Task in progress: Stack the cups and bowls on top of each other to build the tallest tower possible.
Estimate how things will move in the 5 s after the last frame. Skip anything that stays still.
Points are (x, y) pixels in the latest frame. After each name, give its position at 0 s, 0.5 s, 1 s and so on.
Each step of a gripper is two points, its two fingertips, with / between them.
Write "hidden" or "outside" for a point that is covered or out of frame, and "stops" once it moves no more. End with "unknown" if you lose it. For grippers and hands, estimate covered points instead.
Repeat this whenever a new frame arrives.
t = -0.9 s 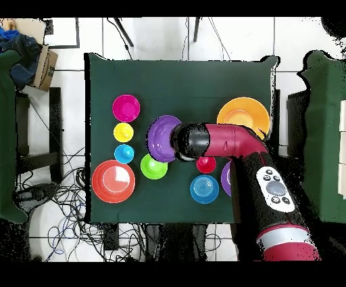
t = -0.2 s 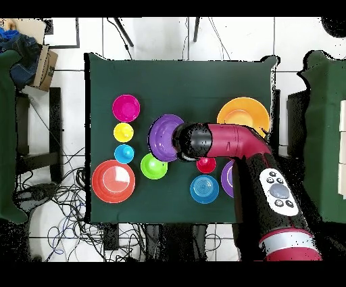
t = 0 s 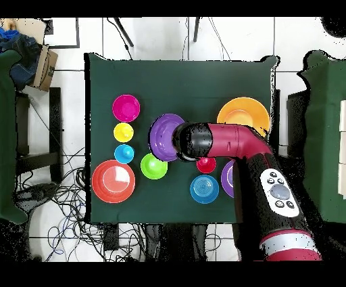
purple bowl: (170, 137) (171, 136) (173, 132) (175, 127) (175, 125) (176, 124) (177, 121) (178, 117) stops
gripper: (188, 138)/(188, 138) (189, 139)/(189, 139) (192, 133)/(192, 133) (194, 127)/(194, 127) (194, 126)/(194, 126) (195, 126)/(195, 126) (197, 123)/(197, 123) (198, 119)/(198, 119) stops

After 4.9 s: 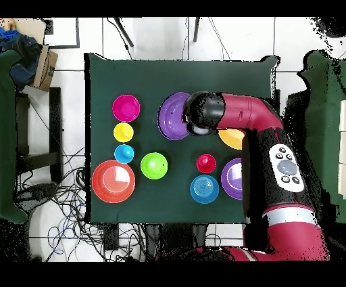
purple bowl: (178, 116) (179, 118) (180, 119) (180, 120) (181, 118) (182, 115) (182, 114) stops
gripper: (198, 117)/(198, 117) (199, 120)/(199, 120) (199, 122)/(199, 122) (200, 122)/(200, 122) (200, 121)/(200, 121) (202, 117)/(202, 117) stops

